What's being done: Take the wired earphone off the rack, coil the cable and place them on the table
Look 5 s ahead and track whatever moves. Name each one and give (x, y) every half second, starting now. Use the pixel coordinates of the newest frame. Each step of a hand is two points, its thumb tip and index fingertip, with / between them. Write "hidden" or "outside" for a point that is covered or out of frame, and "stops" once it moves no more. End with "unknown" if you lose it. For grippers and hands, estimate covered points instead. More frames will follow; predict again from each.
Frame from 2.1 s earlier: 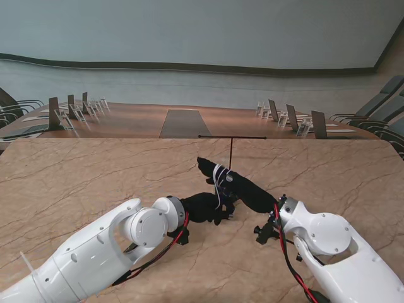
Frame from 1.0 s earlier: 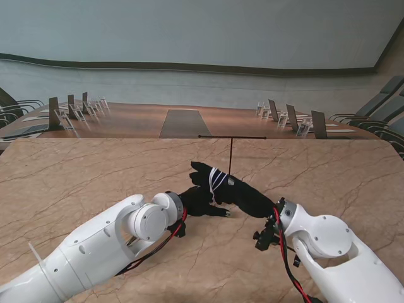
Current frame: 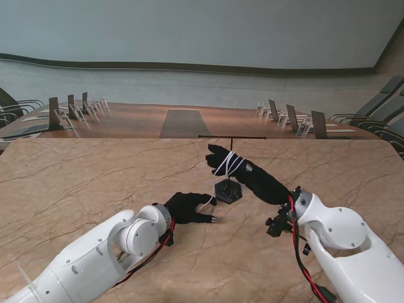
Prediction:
white wired earphone: (226, 170) (227, 174) (232, 176) (232, 183) (230, 191) (228, 191) (228, 189) (226, 188) (224, 186) (223, 185) (225, 183)
left hand: (216, 220)/(215, 203) (209, 220)/(209, 202) (200, 217)/(199, 197) (194, 211)/(193, 190) (197, 204)/(196, 183) (205, 197)/(205, 177) (212, 190)/(212, 173) (217, 188)/(218, 174) (220, 188)/(219, 175) (222, 188)/(219, 173) (224, 185)/(222, 169)
right hand: (213, 172)/(208, 146) (217, 170)/(213, 144) (222, 173)/(218, 149) (224, 181)/(218, 158) (222, 188)/(216, 166) (221, 188)/(215, 167) (220, 187)/(215, 166) (219, 185)/(213, 164) (217, 184)/(211, 162) (216, 183)/(209, 160) (218, 181)/(213, 156)

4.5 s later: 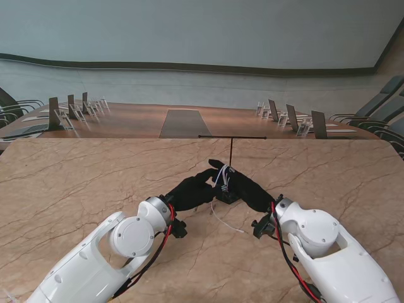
white wired earphone: (223, 185) (225, 182) (227, 180) (227, 179) (223, 177) (218, 176) stops
left hand: (222, 188)/(219, 173) (224, 185)/(223, 169) (227, 181)/(226, 166) (226, 180)/(226, 164) (220, 181)/(223, 166) (215, 181)/(220, 166) (214, 181)/(219, 166) (216, 180)/(220, 166) (216, 178)/(219, 163) stops
right hand: (216, 183)/(209, 160) (218, 181)/(213, 156) (220, 179)/(217, 151) (221, 178)/(219, 150) (222, 177)/(218, 151) (223, 176)/(214, 154) stops

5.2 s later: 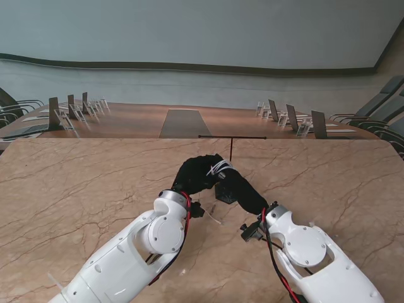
left hand: (213, 178)/(217, 165) (207, 180)/(210, 166) (206, 180)/(209, 167) (208, 180)/(211, 167) (209, 179)/(211, 167) (208, 178)/(210, 168) (210, 180)/(212, 171) (213, 184)/(215, 174) (214, 185)/(216, 176) (210, 183)/(213, 173) (209, 180)/(213, 170)
right hand: (220, 174)/(215, 154) (215, 183)/(211, 157) (213, 182)/(209, 157) (214, 183)/(208, 157) (215, 184)/(206, 158) (216, 185)/(204, 160) (216, 184)/(206, 161) stops

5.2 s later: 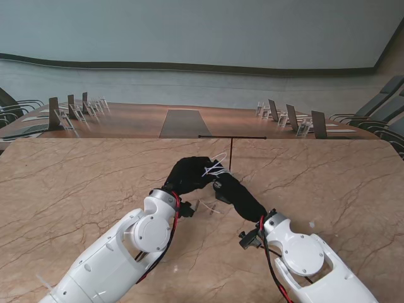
white wired earphone: (215, 172) (215, 172) (212, 174) (211, 177) (212, 178) (213, 180) (211, 181) (208, 182) (204, 187) (209, 201) (222, 220)
left hand: (210, 179)/(213, 169) (209, 181)/(212, 170) (207, 181)/(210, 171) (205, 181)/(210, 172) (206, 181)/(209, 172) (204, 180)/(209, 171) (203, 180)/(208, 170) (202, 181)/(206, 171) (199, 182)/(204, 172) (205, 193)/(212, 183) (219, 211)/(226, 202)
right hand: (216, 184)/(208, 162) (217, 179)/(207, 157) (215, 182)/(207, 161) (214, 188)/(206, 167) (215, 191)/(207, 170) (215, 196)/(207, 178) (217, 198)/(210, 180) (220, 202)/(211, 184) (229, 212)/(218, 194) (242, 212)/(229, 196) (252, 204)/(240, 188)

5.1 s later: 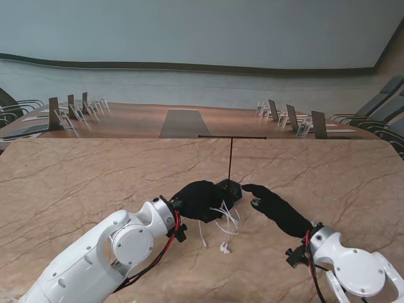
white wired earphone: (225, 225) (225, 229) (231, 235) (239, 241) (240, 241) (239, 240) (238, 238) (236, 235) (233, 232) (231, 231) (229, 230)
left hand: (222, 215)/(229, 206) (223, 220)/(231, 212) (228, 226)/(237, 219) (236, 232)/(244, 225) (236, 231)/(244, 224) (235, 229)/(243, 222) (232, 226)/(241, 219) (228, 224)/(237, 217) (224, 222)/(234, 214) (222, 222)/(231, 214) (219, 222)/(229, 216)
right hand: (254, 202)/(242, 187) (247, 200)/(238, 185) (243, 204)/(234, 188) (239, 209)/(231, 192) (234, 217)/(227, 200) (228, 226)/(223, 210) (227, 230)/(222, 216) (233, 225)/(226, 217) (239, 219)/(230, 217) (243, 219)/(235, 216) (247, 220)/(241, 215)

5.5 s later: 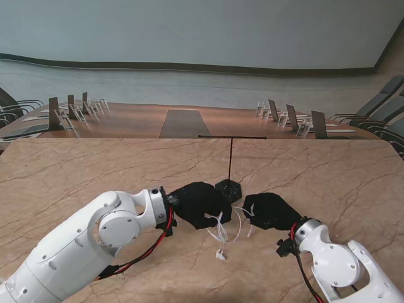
white wired earphone: (226, 230) (226, 230) (222, 225) (221, 222) (223, 225) (222, 226) (222, 226) (222, 227) (223, 224) (223, 221) (223, 220)
left hand: (217, 222)/(226, 217) (215, 221)/(225, 216) (212, 216)/(223, 210) (212, 213)/(222, 207) (214, 217)/(223, 211) (213, 220)/(222, 213) (211, 220)/(220, 214) (211, 223)/(220, 217) (213, 221)/(221, 215) (214, 219)/(223, 213) (215, 218)/(223, 211)
right hand: (251, 220)/(246, 214) (251, 221)/(246, 215) (249, 226)/(244, 222) (247, 226)/(242, 221) (246, 215)/(242, 209) (244, 208)/(241, 202) (241, 207)/(238, 201) (237, 207)/(233, 201) (233, 204)/(228, 199) (229, 200)/(223, 196) (228, 199)/(222, 195)

